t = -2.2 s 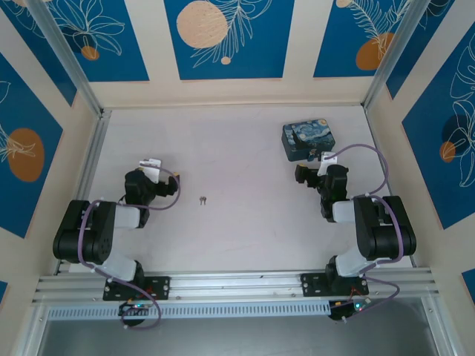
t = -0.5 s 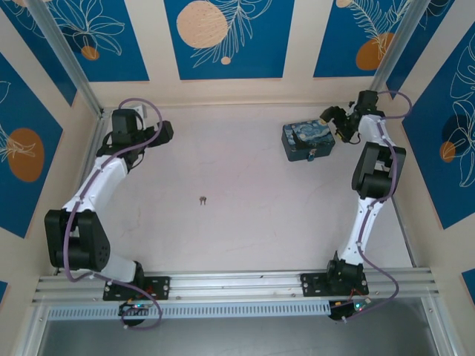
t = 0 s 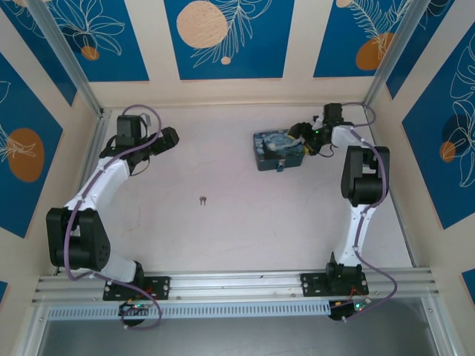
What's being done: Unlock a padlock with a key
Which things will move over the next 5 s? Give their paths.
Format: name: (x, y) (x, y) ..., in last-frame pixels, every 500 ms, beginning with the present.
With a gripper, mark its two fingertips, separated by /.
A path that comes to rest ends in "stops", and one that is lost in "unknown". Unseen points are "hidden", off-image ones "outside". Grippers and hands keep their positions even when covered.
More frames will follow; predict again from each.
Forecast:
blue Starry Night tin box: (279, 150) (235, 163) stops
small blue padlock: (281, 167) (238, 181) (235, 182) (232, 182) (234, 182) (235, 182) hidden hidden (235, 182) hidden hidden
robot's left gripper: (151, 145)/(173, 135) (177, 164)/(198, 156) (195, 165)/(216, 157) (205, 154)/(225, 146) (209, 154)/(230, 147) (177, 127)/(203, 119) (140, 158)/(162, 142) (135, 171)/(154, 152) (137, 171)/(155, 152) stops
robot's right gripper: (292, 135)/(303, 146) (250, 142)/(268, 155) (243, 151)/(261, 163) (239, 153)/(257, 165) (248, 154)/(266, 166) (256, 143)/(273, 152) (206, 189)/(222, 188) (202, 198)/(215, 190) (202, 196)/(212, 188) (202, 198)/(210, 191) (203, 197)/(206, 194)

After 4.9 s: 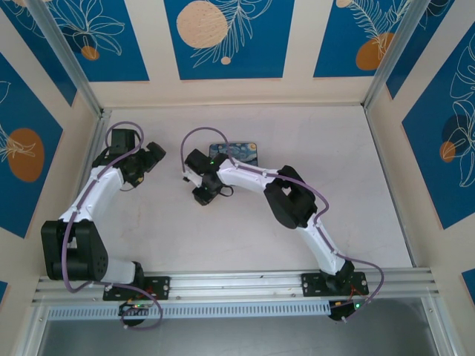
robot's left gripper: (139, 172)/(158, 154) (147, 176)/(165, 158) (177, 191)/(194, 175) (205, 203)/(222, 187) (214, 203)/(228, 186) (211, 201)/(227, 183) (203, 196)/(220, 179) stops
robot's right gripper: (203, 197)/(207, 193) (214, 202)/(214, 202) (239, 214)/(239, 214) (241, 206)/(241, 206) (244, 197)/(244, 197) (244, 200)/(261, 204) (241, 201)/(255, 203) (244, 206)/(255, 208) (243, 206)/(250, 208) (249, 208)/(249, 208) (256, 201)/(256, 201)

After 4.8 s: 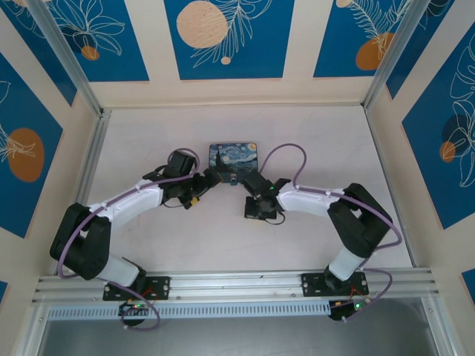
small silver keys on a ring: hidden (255, 191) (255, 189) (256, 188) (256, 186) (256, 185) (256, 185) (256, 184) (257, 184) (259, 183) (260, 178)
robot's left gripper: (198, 195)/(217, 180) (212, 185)/(228, 169) (228, 179)/(239, 164) (243, 186)/(249, 179) (248, 190)/(253, 185) (250, 190)/(253, 186) (252, 187)/(255, 183) (254, 185)/(254, 185) (254, 185)/(254, 185) (255, 185)/(255, 185) (253, 171)/(253, 171)
robot's right gripper: (255, 210)/(255, 210) (260, 189)/(260, 189) (262, 186)/(262, 186) (264, 187)/(264, 187) (263, 181)/(263, 181) (262, 181)/(262, 181) (262, 182)/(262, 182) (262, 180)/(262, 181) (263, 179)/(264, 182) (282, 161)/(286, 174) (268, 158)/(272, 163)

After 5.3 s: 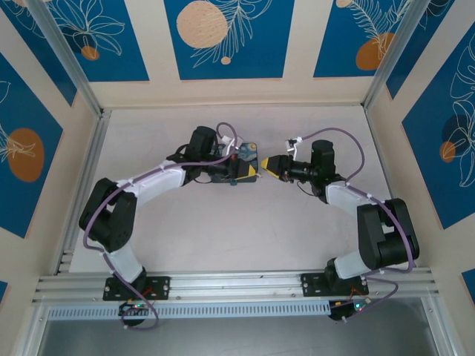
small silver keys on a ring: (259, 175) (261, 178) (260, 176) (260, 175) (259, 172) (261, 163) (247, 159) stops
robot's left gripper: (255, 171)/(255, 171) (255, 173)/(255, 173) (256, 170)/(256, 170) (255, 169)/(255, 169) (243, 165)/(251, 160) (211, 178)/(230, 172) (220, 188)/(238, 189) (225, 183)/(242, 185) (230, 177)/(247, 180) (240, 175)/(256, 176) (244, 176)/(259, 175)
robot's right gripper: (264, 160)/(266, 163) (262, 165)/(264, 168) (261, 169)/(263, 171) (263, 170)/(263, 170) (265, 170)/(266, 170) (266, 158)/(266, 158) (252, 153)/(252, 153) (251, 153)/(251, 153) (253, 154)/(253, 154) stops

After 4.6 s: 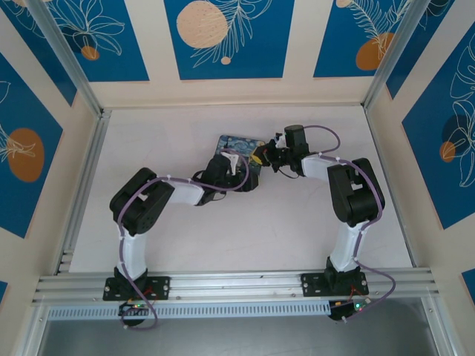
robot's left gripper: (243, 176)/(259, 177) (244, 176)/(258, 174) (241, 174)/(255, 171) (241, 172)/(254, 167) (242, 172)/(253, 166) (242, 173)/(251, 165) stops

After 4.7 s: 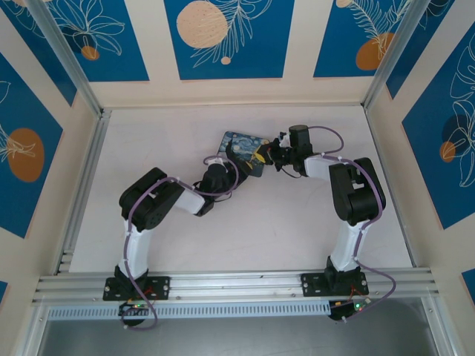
blue Starry Night tin box: (243, 154) (243, 154) (243, 154) (243, 154) (243, 155) (245, 157) (247, 160) (249, 162) (250, 163) (249, 163) (245, 161)
small silver keys on a ring: (253, 157) (253, 157) (253, 157) (253, 157) (253, 160) (254, 170) (255, 179) (255, 187) (253, 194) (253, 193) (256, 183)
robot's left gripper: (245, 170)/(250, 165) (241, 175)/(246, 169) (241, 175)/(245, 170) (242, 174)/(246, 170) (242, 173)/(246, 170) (244, 171)/(245, 171) (243, 174)/(244, 173) (244, 179)/(245, 178) (244, 177)/(245, 176) stops
robot's right gripper: (257, 151)/(257, 151) (257, 151)/(257, 151) (257, 151)/(257, 151) (257, 150)/(257, 151) (257, 150)/(257, 150) (258, 150)/(258, 150) (263, 158)/(263, 158) (259, 186)/(259, 186) (258, 194)/(258, 194) (257, 190)/(257, 190) (264, 174)/(264, 174)

